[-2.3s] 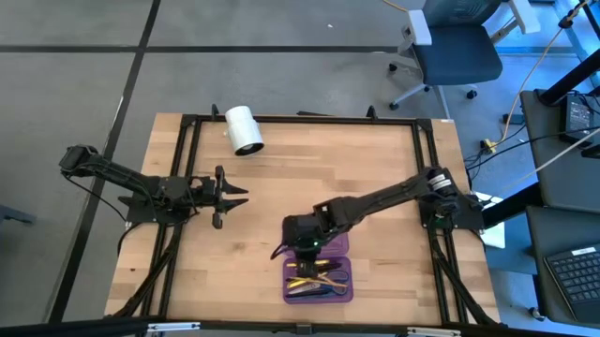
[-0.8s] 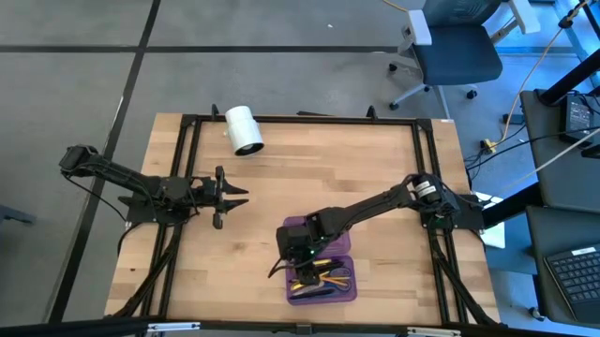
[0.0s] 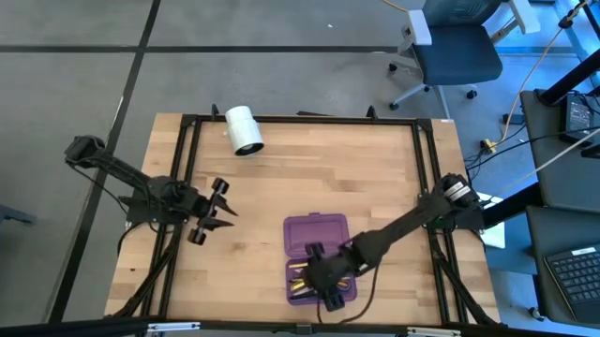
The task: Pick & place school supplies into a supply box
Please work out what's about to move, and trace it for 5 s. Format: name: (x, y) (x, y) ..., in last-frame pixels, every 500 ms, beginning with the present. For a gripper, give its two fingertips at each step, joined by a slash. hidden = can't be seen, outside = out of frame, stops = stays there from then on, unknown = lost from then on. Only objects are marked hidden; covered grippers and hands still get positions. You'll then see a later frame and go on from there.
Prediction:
robot's left gripper: (237, 217)/(234, 223) (246, 220)/(244, 227) (248, 219)/(245, 226) (249, 214)/(247, 221) stops
robot's right gripper: (309, 291)/(304, 275) (305, 292)/(301, 277) (308, 284)/(305, 269) (313, 285)/(309, 271) (313, 290)/(308, 276) (310, 287)/(306, 274) (308, 291)/(302, 277) (306, 296)/(298, 283) (303, 301)/(295, 289) (305, 293)/(298, 280) (312, 286)/(307, 272)

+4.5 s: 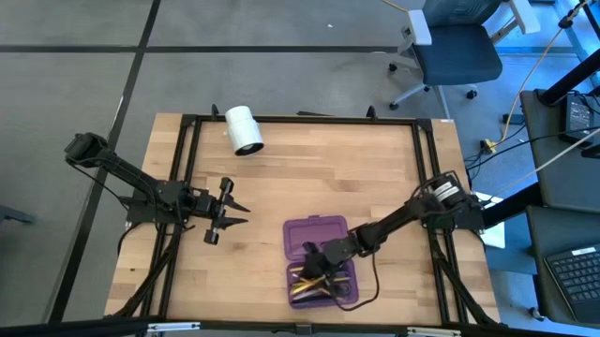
purple supply box: (320, 262) (321, 261) (321, 261) (321, 261) (321, 261) (322, 260) (324, 255) (327, 250) (329, 247) stops
orange pencil: (319, 287) (318, 289) (318, 290) (319, 290) (318, 290) (318, 288) (319, 282) (320, 276) (320, 272) stops
yellow pencil: (320, 282) (321, 279) (321, 279) (321, 278) (322, 278) (322, 278) (322, 272) (322, 267) (323, 263) stops
blue-handled scissors: (331, 286) (332, 285) (332, 285) (332, 285) (332, 284) (333, 284) (333, 280) (333, 276) stops
yellow pen: (311, 268) (312, 267) (312, 267) (312, 267) (312, 266) (313, 265) (315, 259) (317, 253) (319, 249) stops
robot's left gripper: (250, 213)/(249, 219) (249, 214)/(246, 221) (287, 259)/(285, 266) (301, 308)/(298, 315) (300, 312)/(298, 318) (302, 305)/(301, 311) (300, 294)/(299, 300) (302, 283)/(301, 290) (300, 279)/(299, 285) (300, 270)/(300, 276) (297, 280)/(295, 286)
robot's right gripper: (305, 292)/(298, 279) (312, 285)/(307, 271) (331, 266)/(328, 252) (346, 257)/(344, 242) (349, 265)/(349, 250) (348, 262)/(348, 247) (347, 259)/(347, 244) (362, 243)/(367, 229) (365, 248)/(368, 236) (366, 244)/(369, 233) (364, 237)/(368, 226)

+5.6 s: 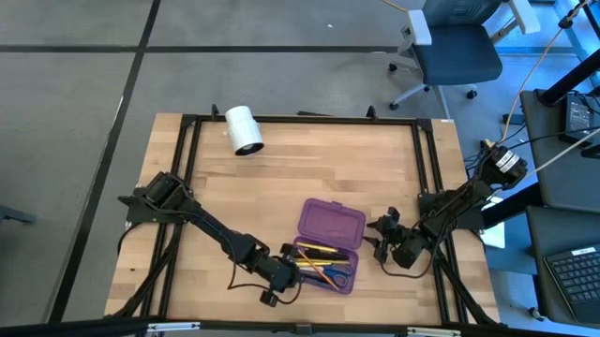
purple supply box: (328, 245) (325, 244) (321, 243) (317, 239) (314, 239) (312, 239) (311, 239) (313, 256) stops
yellow pencil: (322, 261) (320, 260) (318, 259) (315, 257) stops
blue-handled scissors: (332, 272) (331, 271) (329, 269) (326, 265) (322, 264) stops
yellow pen: (318, 247) (315, 247) (313, 246) (309, 244) stops
robot's right gripper: (362, 237)/(366, 226) (355, 235)/(360, 224) (351, 236)/(354, 224) (345, 230)/(349, 219) (343, 230)/(346, 218) (337, 227)/(339, 214) (331, 221)/(332, 208) (331, 222)/(332, 209) (333, 232)/(334, 218) stops

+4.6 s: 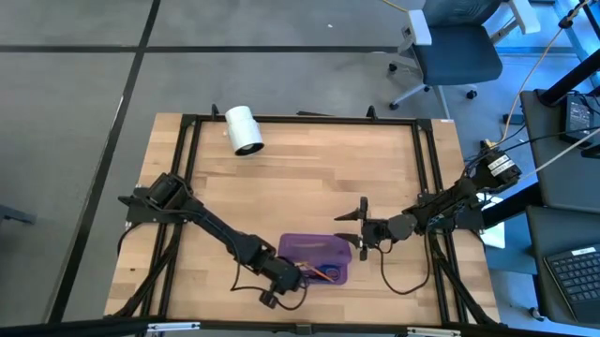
robot's left gripper: (297, 282)/(294, 288) (298, 283)/(295, 289) (298, 293)/(295, 299) (284, 320)/(281, 325) (277, 334)/outside (314, 273)/(313, 280) (303, 264)/(302, 270) (298, 263)/(297, 269) (279, 239)/(278, 246) (254, 206)/(252, 212) (243, 186)/(242, 192)
robot's right gripper: (334, 234)/(334, 220) (334, 235)/(334, 220) (334, 235)/(334, 220) (334, 235)/(334, 220) (331, 239)/(331, 224) (325, 270)/(322, 255) (321, 275)/(319, 260) (322, 274)/(319, 259) (352, 256)/(349, 240) (367, 233)/(364, 219) (375, 215)/(373, 201)

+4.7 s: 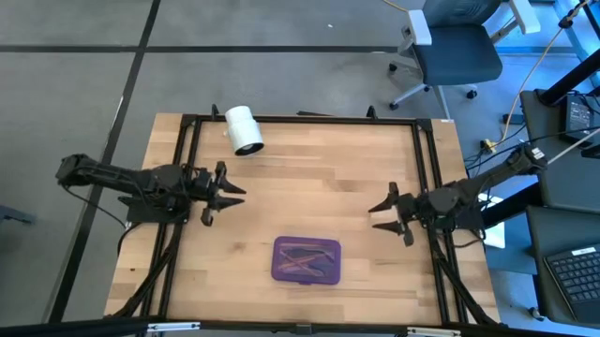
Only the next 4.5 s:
robot's left gripper: (247, 195)/(245, 201) (237, 180)/(236, 185) (237, 175)/(237, 181) stops
robot's right gripper: (371, 226)/(368, 212) (378, 212)/(376, 199) (380, 207)/(378, 194) (379, 208)/(378, 195) (384, 210)/(381, 196) (387, 219)/(382, 204) (389, 228)/(382, 214) stops

